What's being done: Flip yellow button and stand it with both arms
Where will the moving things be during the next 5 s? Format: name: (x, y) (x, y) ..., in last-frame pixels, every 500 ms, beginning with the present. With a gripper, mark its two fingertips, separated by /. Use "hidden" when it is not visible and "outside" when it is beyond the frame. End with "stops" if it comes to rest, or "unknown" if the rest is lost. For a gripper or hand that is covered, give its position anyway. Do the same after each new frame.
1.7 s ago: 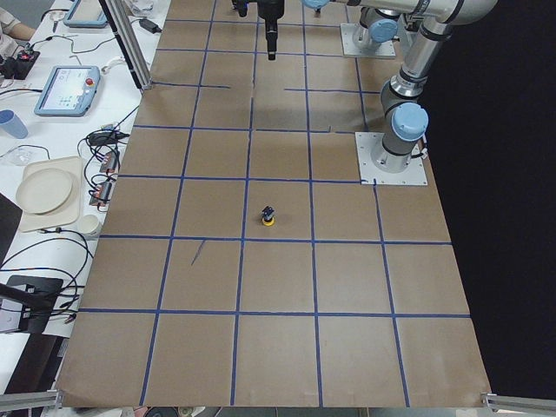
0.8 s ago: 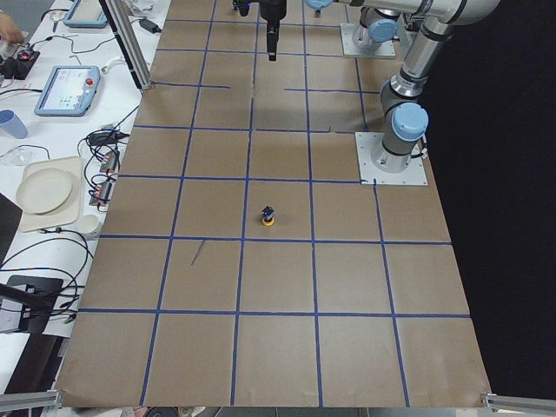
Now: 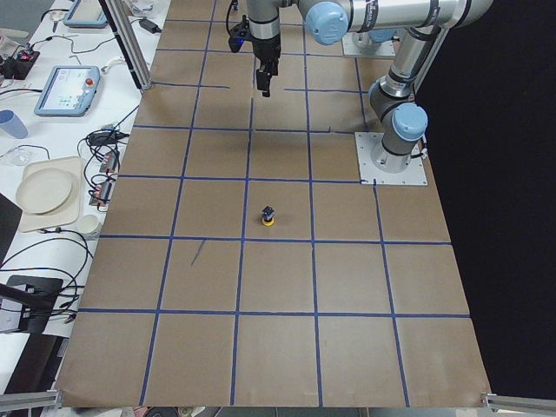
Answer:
yellow button with black body: (268, 216) (268, 216) (268, 216) (268, 216) (268, 216) (268, 216) (268, 216) (268, 216) (268, 209) (269, 188) (270, 154)
robot's left gripper: (268, 110)/(276, 90) (256, 164)/(272, 144) (246, 201)/(265, 183) (253, 214)/(270, 196) (261, 220)/(277, 203) (266, 220)/(281, 203) (265, 220)/(279, 205) (264, 221)/(277, 207) (266, 218)/(273, 211) (264, 209)/(271, 202) (274, 155)/(280, 147)

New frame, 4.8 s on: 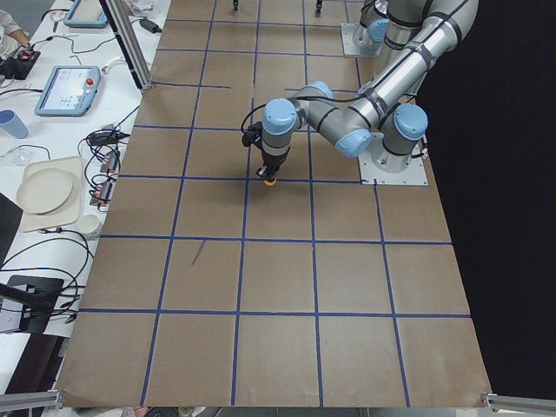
yellow button with black body: (270, 176) (270, 120) (271, 64) (271, 17) hidden hidden hidden hidden hidden hidden hidden
robot's left gripper: (269, 180)/(275, 172) (278, 123)/(283, 113) (275, 67)/(277, 57) (273, 14)/(273, 2) outside outside outside outside stops

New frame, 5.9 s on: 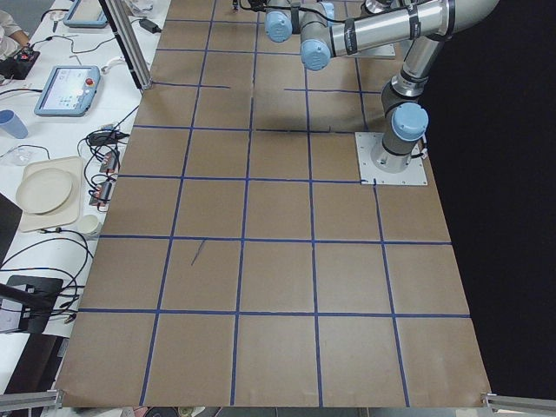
robot's left gripper: outside outside outside outside outside (266, 25)/outside (265, 38)/(265, 15) (252, 43)/(257, 29) (258, 69)/(259, 52) (266, 76)/(265, 59) (268, 74)/(267, 57)

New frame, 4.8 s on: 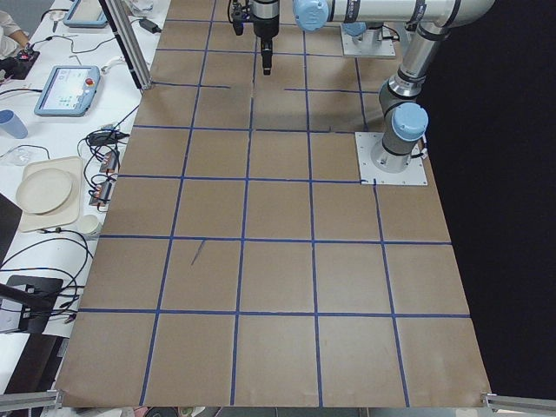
robot's right gripper: outside outside outside (279, 1)/(272, 0) (279, 3)/(272, 2) (279, 3)/(272, 2) (280, 4)/(271, 3) (282, 2)/(268, 1) outside outside outside

